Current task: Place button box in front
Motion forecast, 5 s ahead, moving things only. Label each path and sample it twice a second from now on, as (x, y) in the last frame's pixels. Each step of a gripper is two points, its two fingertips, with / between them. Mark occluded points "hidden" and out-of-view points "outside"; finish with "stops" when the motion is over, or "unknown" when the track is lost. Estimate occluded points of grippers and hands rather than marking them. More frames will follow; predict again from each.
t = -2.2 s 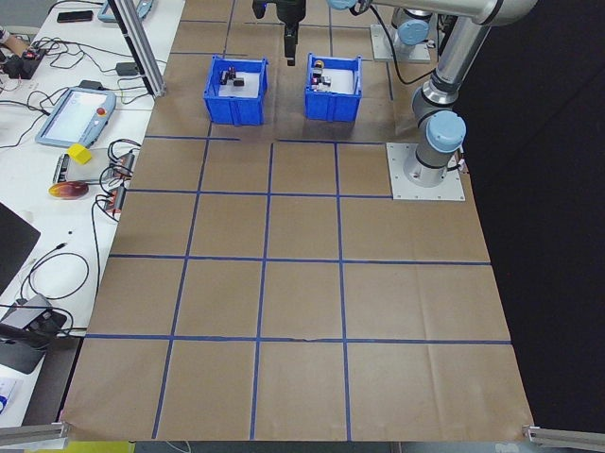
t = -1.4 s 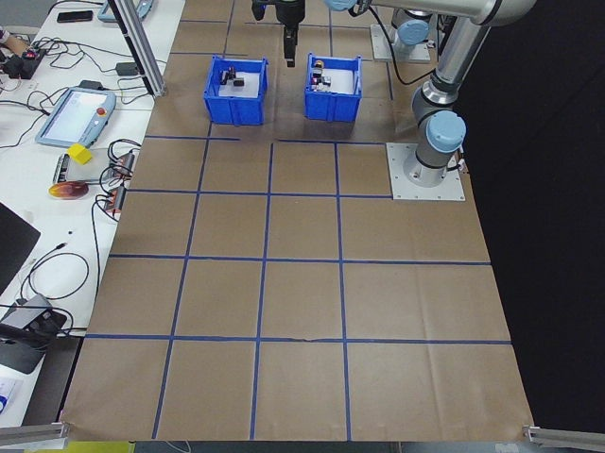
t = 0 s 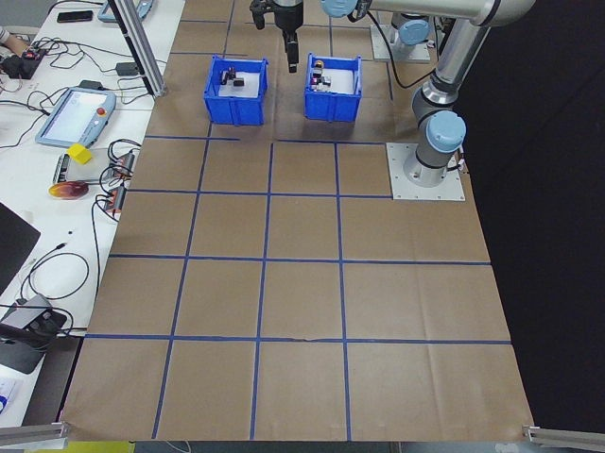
blue bin with red button: (235, 91) (235, 91) (235, 91) (235, 91) (235, 91) (235, 91) (235, 91) (234, 86) (226, 63) (218, 40) (221, 23)
blue bin with yellow and red buttons: (333, 88) (333, 88) (333, 88) (333, 88) (333, 88) (333, 88) (333, 88) (332, 87) (329, 86) (326, 84) (308, 82)
left gripper: outside outside outside outside (249, 71)/(276, 71) (251, 76)/(273, 76) (254, 81)/(270, 81) (255, 81)/(266, 82) (248, 57)/(257, 58) (241, 33)/(248, 34) (237, 20)/(243, 21)
right gripper: (293, 73)/(288, 62) (312, 70)/(297, 59) (332, 67)/(306, 57) (354, 72)/(328, 67) (375, 76)/(350, 76) (372, 79)/(352, 79) (367, 81)/(353, 81) (361, 83)/(353, 83) (358, 81)/(351, 81) (355, 79)/(349, 79) (337, 78)/(332, 77)

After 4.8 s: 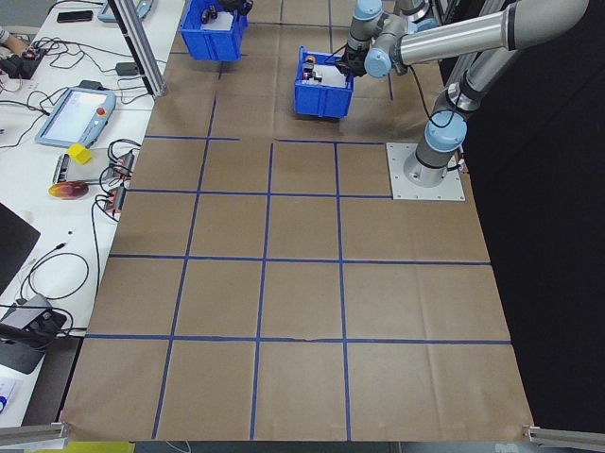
blue bin with red button: (214, 27) (230, 18) (247, 9) (259, 3) hidden hidden hidden (304, 26) (309, 40) (314, 56) (314, 65)
blue bin with yellow and red buttons: (324, 83) (289, 80) (253, 78) (228, 77) (231, 82) (235, 87) stops
left gripper: (237, 20)/(243, 21) outside outside outside outside outside outside (325, 17)/(330, 18) (330, 31)/(335, 32) (336, 47)/(340, 48) (335, 57)/(339, 58)
right gripper: (354, 78)/(348, 77) (317, 77)/(312, 76) (281, 76)/(276, 75) (257, 72)/(250, 71) (264, 64)/(250, 61) (270, 55)/(250, 52) (288, 50)/(267, 44) (309, 46)/(287, 37) (311, 48)/(299, 39) (310, 51)/(311, 42) (305, 53)/(307, 43)

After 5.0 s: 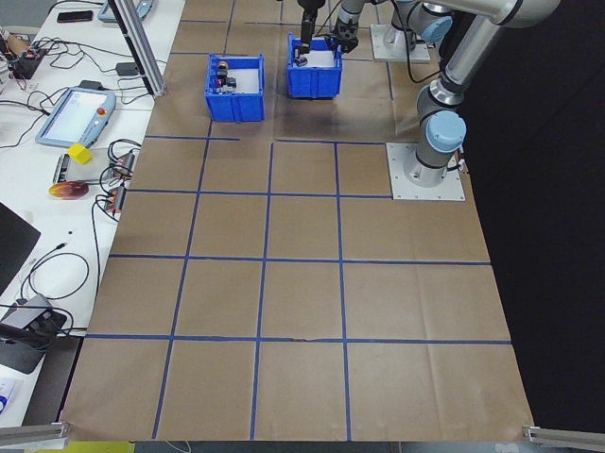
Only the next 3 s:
left gripper: (335, 58)/(339, 59) (337, 64)/(343, 65) (328, 55)/(342, 57) (318, 44)/(341, 47) outside outside outside

